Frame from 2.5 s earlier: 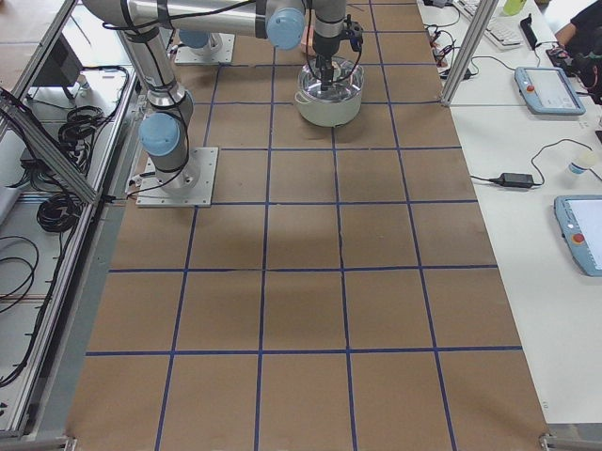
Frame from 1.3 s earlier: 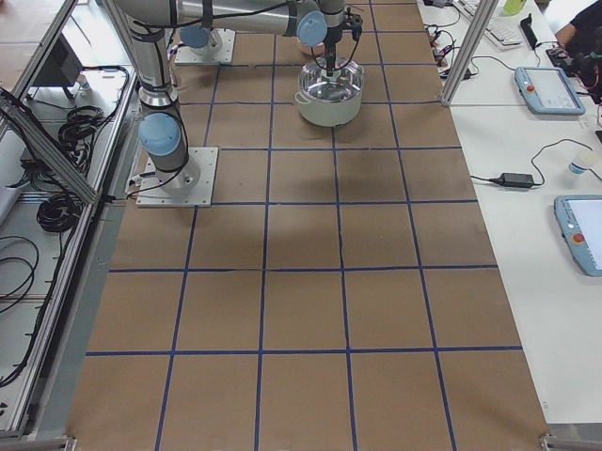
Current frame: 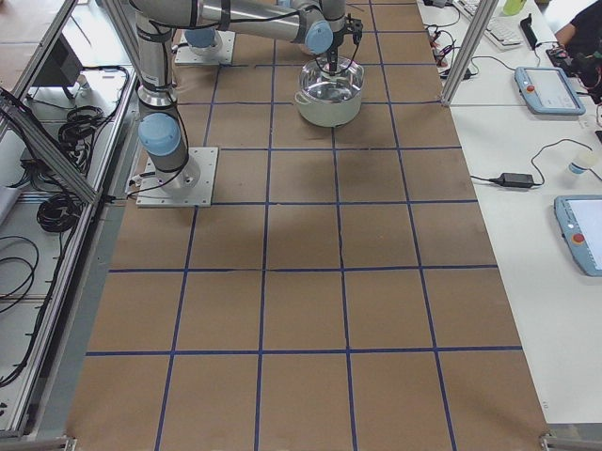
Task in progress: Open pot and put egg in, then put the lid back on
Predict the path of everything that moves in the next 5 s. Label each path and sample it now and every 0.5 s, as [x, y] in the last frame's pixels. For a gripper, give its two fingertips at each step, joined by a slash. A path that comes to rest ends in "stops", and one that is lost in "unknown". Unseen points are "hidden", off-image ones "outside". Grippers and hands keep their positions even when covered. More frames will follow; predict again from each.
glass pot lid: [332, 79] [335, 74] [336, 76] [335, 83] [332, 94] [332, 101] [331, 108] [330, 111] [330, 113] stops
robot's left gripper: [313, 21]/[313, 32] [312, 26]/[310, 37] [314, 30]/[309, 40] [321, 35]/[311, 44] [321, 36]/[311, 45] [322, 36]/[310, 46] [319, 38]/[308, 47] [316, 41]/[305, 50] [315, 43]/[304, 51] [314, 45]/[305, 52] [313, 48]/[307, 52]
robot's right gripper: [332, 65]/[332, 76] [336, 61]/[337, 70] [342, 56]/[343, 66] [337, 66]/[338, 76] [336, 78]/[337, 88] [335, 88]/[337, 99] [334, 93]/[337, 103] [333, 94]/[336, 105] [333, 98]/[335, 109] stops

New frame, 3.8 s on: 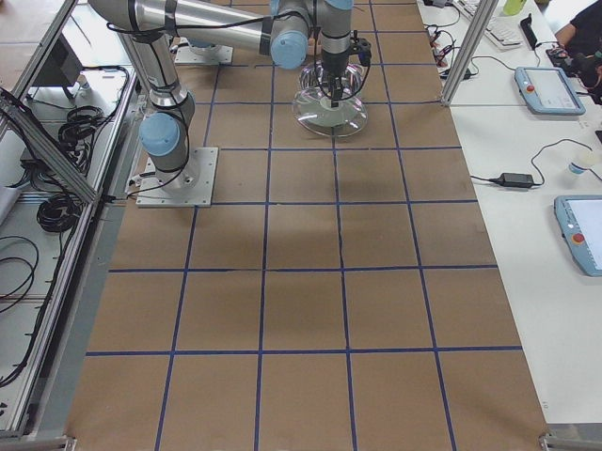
glass pot lid: [329, 112] [330, 114] [331, 116] [332, 118] [331, 114] [330, 108] [333, 113] [335, 119] [338, 125] stops
robot's left gripper: [315, 42]/[304, 51] [314, 44]/[305, 51] [313, 48]/[307, 52] [312, 48]/[307, 52] [315, 46]/[310, 50] [324, 33]/[320, 38] [334, 28]/[331, 34] [335, 39]/[334, 45] [331, 60]/[332, 67] [332, 72]/[333, 79] [334, 71]/[334, 78]
robot's right gripper: [332, 96]/[335, 106] [334, 101]/[336, 112] [334, 102]/[336, 112] [334, 102]/[336, 112] [334, 99]/[336, 110] [334, 93]/[335, 104] [333, 80]/[335, 89] [339, 92]/[341, 102] [341, 108]/[343, 119] stops

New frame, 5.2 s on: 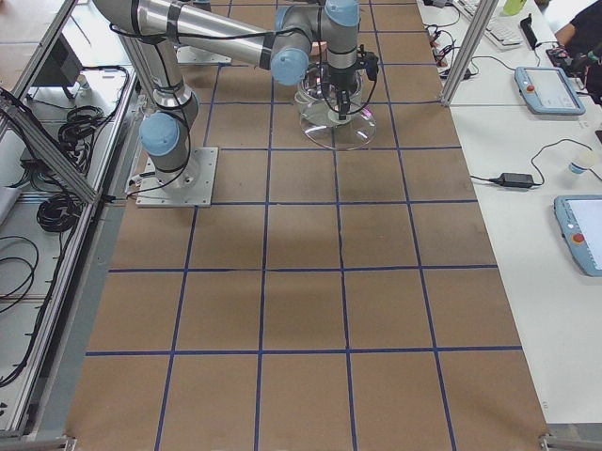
glass pot lid: [339, 126] [335, 105] [332, 84] [330, 73] [329, 74] [330, 75] stops
robot's left gripper: [337, 62]/[337, 71] [337, 23]/[338, 37] outside/[323, 4] outside stops
robot's right gripper: [341, 108]/[343, 119] [340, 101]/[342, 112] [333, 67]/[334, 77] [332, 58]/[333, 67] [331, 59]/[332, 69] [331, 60]/[332, 69] [333, 60]/[334, 69] [334, 57]/[336, 70] [337, 58]/[339, 72] [341, 60]/[342, 75] [343, 58]/[343, 73]

